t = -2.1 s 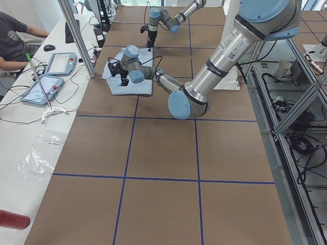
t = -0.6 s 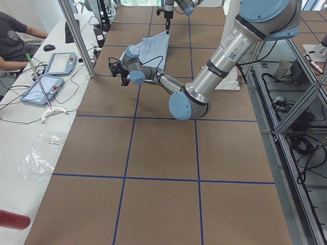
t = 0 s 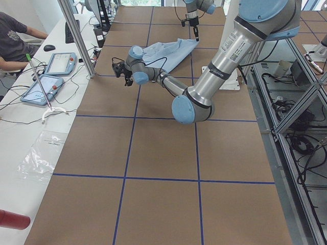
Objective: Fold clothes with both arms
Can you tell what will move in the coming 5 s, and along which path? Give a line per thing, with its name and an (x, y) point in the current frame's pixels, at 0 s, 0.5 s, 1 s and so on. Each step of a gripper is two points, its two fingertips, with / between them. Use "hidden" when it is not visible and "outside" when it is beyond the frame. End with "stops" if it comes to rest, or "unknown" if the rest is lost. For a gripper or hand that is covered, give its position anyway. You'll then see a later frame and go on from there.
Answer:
light blue shirt: (166, 58) (173, 58) (180, 58) (183, 58) (181, 58) (179, 58) (178, 57) (175, 59) (165, 66) (157, 71) (152, 72)
robot's left gripper: (126, 85)/(121, 74) (128, 85)/(123, 74) (143, 78)/(139, 67) (158, 77)/(153, 67) (163, 79)/(159, 70) (164, 80)/(160, 72) (163, 78)/(161, 74) (158, 74)/(158, 74) (139, 79)/(139, 79) (121, 82)/(121, 82) (115, 81)/(115, 81)
robot's right gripper: (198, 42)/(198, 42) (212, 47)/(212, 47) (199, 49)/(198, 47) (176, 43)/(176, 41) (168, 40)/(167, 37) (167, 39)/(166, 37) (167, 38)/(166, 36) (164, 38)/(163, 35) (161, 37)/(161, 35) stops

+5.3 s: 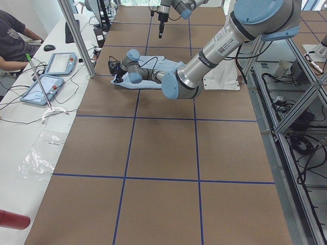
robot's left gripper: (115, 82)/(114, 76) (120, 85)/(119, 74) (129, 83)/(128, 72) (130, 84)/(129, 72) (130, 85)/(129, 73) (130, 86)/(129, 74) (130, 85)/(129, 74) (130, 84)/(129, 73) (131, 84)/(130, 72) (149, 82)/(147, 71) (174, 80)/(169, 70)
robot's right gripper: (160, 39)/(160, 37) (162, 47)/(162, 44) (168, 59)/(165, 54) (174, 68)/(170, 62) (175, 70)/(171, 64) (176, 70)/(171, 63) (172, 66)/(168, 59) (174, 52)/(170, 45) (174, 48)/(169, 42) stops

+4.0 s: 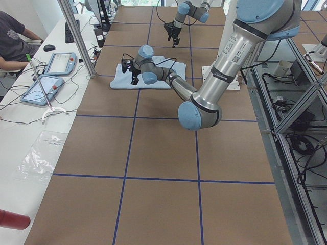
robot's left gripper: (132, 84)/(131, 72) (152, 82)/(149, 71) (175, 80)/(171, 71) (184, 86)/(180, 77) (186, 90)/(182, 81) (185, 89)/(183, 84) (183, 86)/(182, 85) (180, 81)/(180, 81) stops
robot's right gripper: (173, 48)/(169, 42) (173, 48)/(169, 43) (174, 48)/(171, 43) (174, 49)/(171, 44) (173, 49)/(171, 44) (173, 49)/(171, 44) (173, 49)/(171, 44) (175, 50)/(173, 46) (182, 59)/(183, 54) (182, 64)/(187, 59) (180, 67)/(185, 62)

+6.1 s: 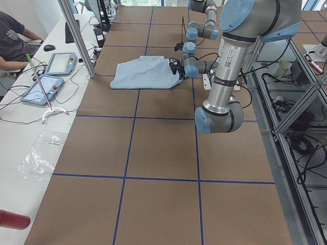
light blue shirt: (148, 73) (148, 73) (148, 73) (148, 73) (148, 73) (155, 73) (162, 73) stops
robot's left gripper: (180, 79)/(180, 79) (180, 79)/(180, 79) (180, 79)/(180, 79) (180, 79)/(180, 79) (180, 78)/(180, 78) (184, 73)/(184, 73) (195, 64)/(195, 64) (203, 60)/(203, 60) (192, 65)/(192, 64) (174, 65)/(174, 65) (158, 70)/(158, 69)
robot's right gripper: (181, 70)/(186, 65) (182, 71)/(187, 65) (182, 70)/(185, 66) (183, 68)/(183, 67) (183, 66)/(183, 66) (185, 63)/(185, 63) (194, 56)/(194, 56) (202, 52)/(202, 51) (189, 51)/(189, 51) (175, 51)/(175, 51) (162, 52)/(163, 52)

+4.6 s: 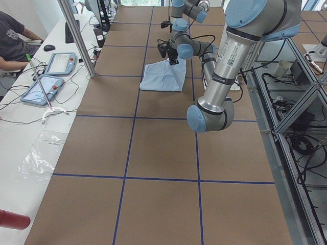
robot's left gripper: (170, 65)/(170, 65) (155, 70)/(155, 70) (147, 75)/(147, 74) (145, 76)/(144, 76) (143, 78)/(143, 78) (142, 81)/(141, 76) (139, 84)/(135, 73) (135, 93)/(133, 81) (126, 113)/(129, 101) (115, 140)/(124, 126) (119, 168)/(129, 153)
robot's right gripper: (172, 52)/(173, 52) (160, 52)/(160, 52) (152, 55)/(152, 55) (147, 59)/(147, 59) (146, 60)/(146, 60) (143, 60)/(146, 57) (141, 58)/(146, 53) (139, 45)/(142, 39) (142, 28)/(142, 22) (150, 16)/(148, 11) (158, 8)/(156, 4)

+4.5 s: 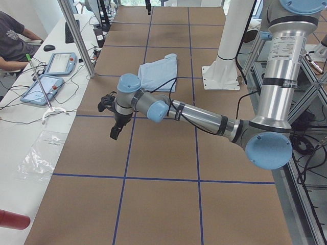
robot's left gripper: (115, 138)/(124, 125) (119, 166)/(129, 151) (130, 188)/(138, 171) (134, 186)/(141, 169) (145, 178)/(149, 159) (148, 174)/(152, 156) stops
robot's right gripper: (149, 16)/(147, 11) (157, 8)/(156, 4) (161, 8)/(159, 5) (161, 9)/(160, 5) (161, 9)/(161, 5) (161, 8)/(161, 4) (162, 8)/(162, 4) (163, 6)/(163, 2) stops

